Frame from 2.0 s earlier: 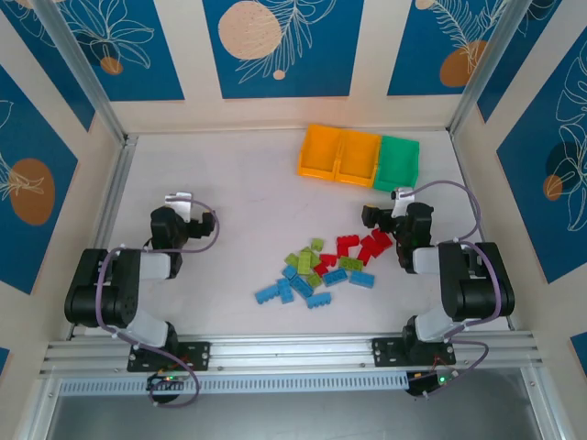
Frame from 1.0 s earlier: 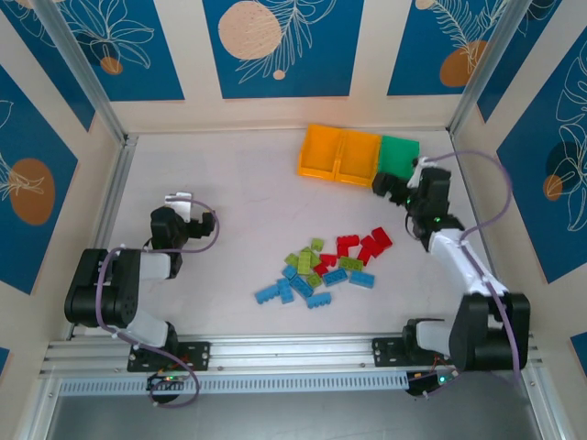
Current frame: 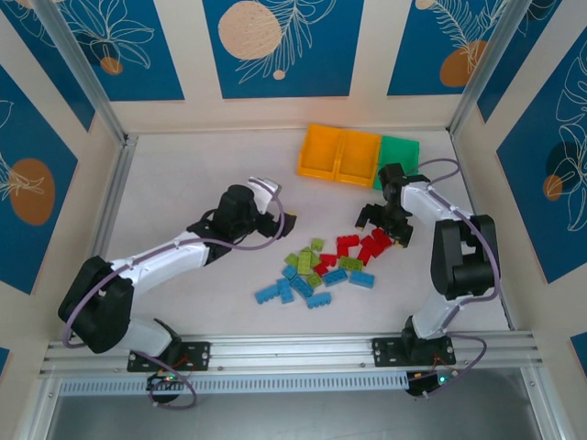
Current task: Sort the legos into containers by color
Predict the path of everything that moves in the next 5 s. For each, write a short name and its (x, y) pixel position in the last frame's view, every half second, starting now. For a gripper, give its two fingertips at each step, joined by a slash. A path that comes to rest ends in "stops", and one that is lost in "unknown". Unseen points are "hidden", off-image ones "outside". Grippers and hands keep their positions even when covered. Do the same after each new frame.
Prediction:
red lego brick: (382, 238) hidden (380, 222) (383, 213) (400, 162) (387, 160) stops
small green lego brick: (317, 245) (317, 245) (317, 245) (317, 245) (317, 245) (317, 245) (317, 245) hidden hidden hidden (327, 164)
robot's left gripper: (265, 199)/(292, 215) (272, 203)/(299, 219) (275, 207)/(301, 222) (275, 203)/(302, 218) (276, 196)/(305, 209) (277, 206)/(303, 209) (310, 230)/(329, 234) (309, 243)/(321, 247) (321, 184)/(329, 186) (312, 159)/(320, 159) (311, 153)/(325, 153)
robot's right gripper: (365, 229)/(394, 242) (373, 236)/(391, 242) (370, 213)/(393, 220) (376, 217)/(386, 219) (397, 155)/(406, 159) (389, 156)/(404, 162) (387, 179)/(406, 193) (378, 196)/(397, 210) (379, 190)/(398, 205) stops

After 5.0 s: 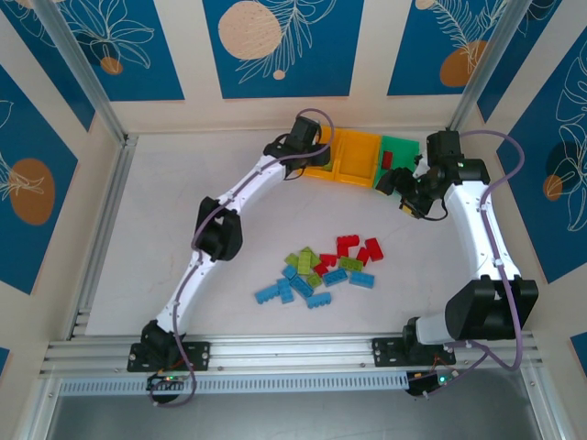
red lego brick: (348, 241) (348, 241) (348, 241) (349, 236) (396, 159) (391, 165) (394, 174) (394, 174) (394, 174) hidden hidden
robot's left gripper: (311, 153)/(325, 153) (285, 160)/(303, 169) (272, 200)/(293, 220) (272, 198)/(294, 218) (273, 196)/(297, 214) (265, 211)/(288, 229) (268, 264)/(278, 293) (260, 286)/(265, 300) (273, 274)/(276, 280) (351, 191)/(355, 196) (358, 163)/(364, 165)
robot's right gripper: (380, 191)/(400, 206) (339, 232)/(366, 237) (335, 242)/(360, 238) (341, 233)/(360, 232) (388, 150)/(404, 161) (381, 153)/(402, 166) (382, 164)/(407, 181) (377, 170)/(402, 187) (373, 175)/(399, 191) (379, 172)/(402, 193) (382, 185)/(405, 207)

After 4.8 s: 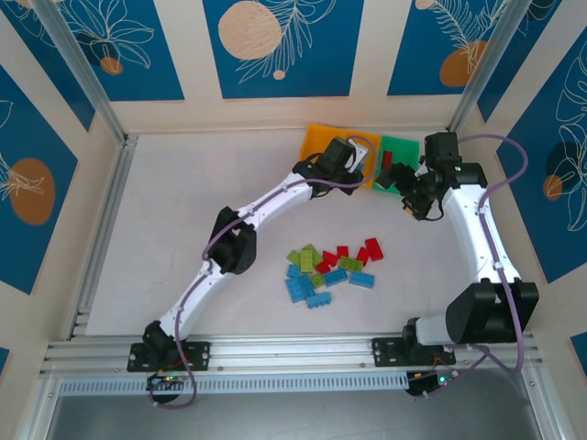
red lego brick: (374, 249) (374, 249) (374, 249) (374, 249) (377, 247) (386, 186) (390, 162) (399, 172) hidden hidden hidden
robot's left gripper: (353, 175)/(358, 178) (351, 159)/(367, 164) (335, 147)/(357, 159) (300, 182)/(324, 203) (298, 187)/(321, 207) (305, 193)/(325, 217) (304, 197)/(324, 221) (292, 205)/(316, 215) (291, 243)/(313, 247) (296, 259)/(311, 263) (292, 256)/(307, 260)
robot's right gripper: (381, 185)/(404, 206) (388, 187)/(411, 209) (374, 217)/(399, 234) (357, 245)/(385, 255) (368, 249)/(381, 252) (382, 189)/(389, 192) (388, 154)/(397, 157) (388, 147)/(402, 154) (379, 192)/(396, 202) (377, 196)/(394, 206) (376, 196)/(393, 206)

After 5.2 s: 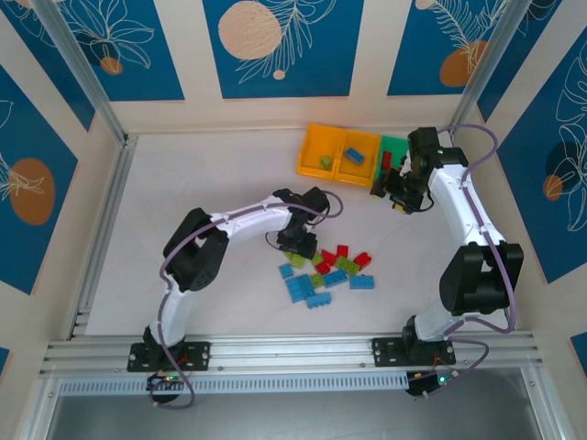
red lego brick: (361, 261) (361, 261) (361, 261) (361, 261) (361, 261) (361, 261) (364, 262) (390, 199) (398, 176) (400, 166) (401, 160)
green lego brick: (299, 258) (306, 233) (302, 152) (311, 143) (316, 158) (317, 164) stops
robot's left gripper: (294, 253)/(306, 257) (303, 228)/(312, 231) (298, 150)/(305, 147) (304, 138)/(316, 132) (300, 135)/(314, 131) (281, 174)/(302, 190) (299, 220)/(307, 249) (309, 217)/(316, 247) (301, 193)/(323, 216) (279, 211)/(307, 219) (266, 265)/(292, 265)
robot's right gripper: (376, 196)/(393, 206) (371, 194)/(389, 204) (365, 196)/(382, 207) (367, 201)/(385, 211) (366, 211)/(385, 221) (350, 248)/(373, 259) (357, 259)/(370, 266) (383, 203)/(392, 209) (394, 154)/(409, 161) (389, 156)/(406, 167) (369, 217)/(388, 226)

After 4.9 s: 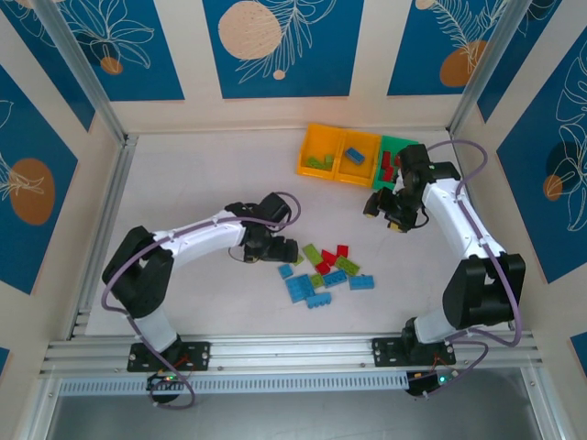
small blue lego brick: (285, 271) (285, 271) (280, 269) hidden hidden hidden (359, 171) (359, 171) (359, 171) hidden hidden
blue lego brick: (361, 282) (361, 282) (361, 282) (361, 282) (361, 282) (361, 282) (361, 282) (361, 282) (360, 282) (358, 220) (357, 170)
robot's left gripper: (263, 258)/(290, 259) (274, 273)/(294, 272) (277, 269)/(287, 269) (345, 173)/(354, 174) (347, 157)/(359, 155) (342, 146)/(358, 144) (299, 152)/(324, 171) (289, 206)/(303, 236) stops
robot's right gripper: (370, 215)/(389, 225) (364, 217)/(384, 226) (365, 215)/(385, 224) (374, 199)/(391, 214) (383, 205)/(399, 221) (384, 209)/(402, 224) (358, 264)/(384, 273) (346, 284)/(377, 286) (351, 283)/(372, 283) (357, 240)/(377, 244) (345, 165)/(362, 170)

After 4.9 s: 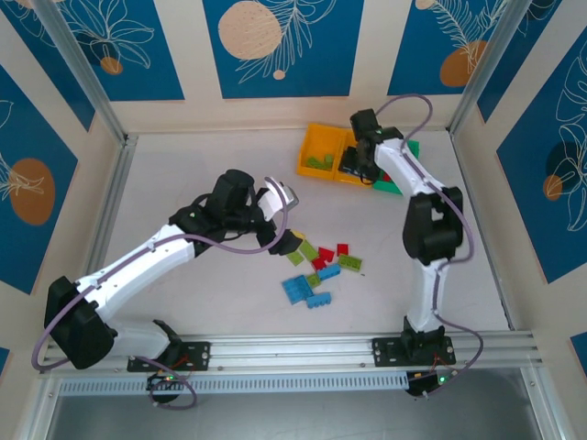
green lego brick: (349, 262) (349, 262) (349, 262) (349, 262) (349, 262) (349, 262) (354, 262) (352, 214) hidden hidden (323, 152)
robot's left gripper: (288, 208)/(303, 237) (283, 206)/(301, 234) (284, 207)/(303, 234) (289, 212)/(306, 239) (290, 215)/(307, 241) (290, 215)/(307, 242) (287, 220)/(304, 247) (288, 213)/(305, 241) (288, 200)/(309, 227) (274, 203)/(300, 223) (264, 209)/(296, 215)
robot's right gripper: (347, 169)/(364, 175) (350, 155)/(371, 160) (351, 168)/(374, 175) (344, 240)/(371, 242) (336, 255)/(366, 258) (336, 261)/(364, 265) (344, 264)/(365, 267) (342, 210)/(362, 215) (326, 146)/(344, 151) (315, 124)/(334, 126) (319, 122)/(344, 127)

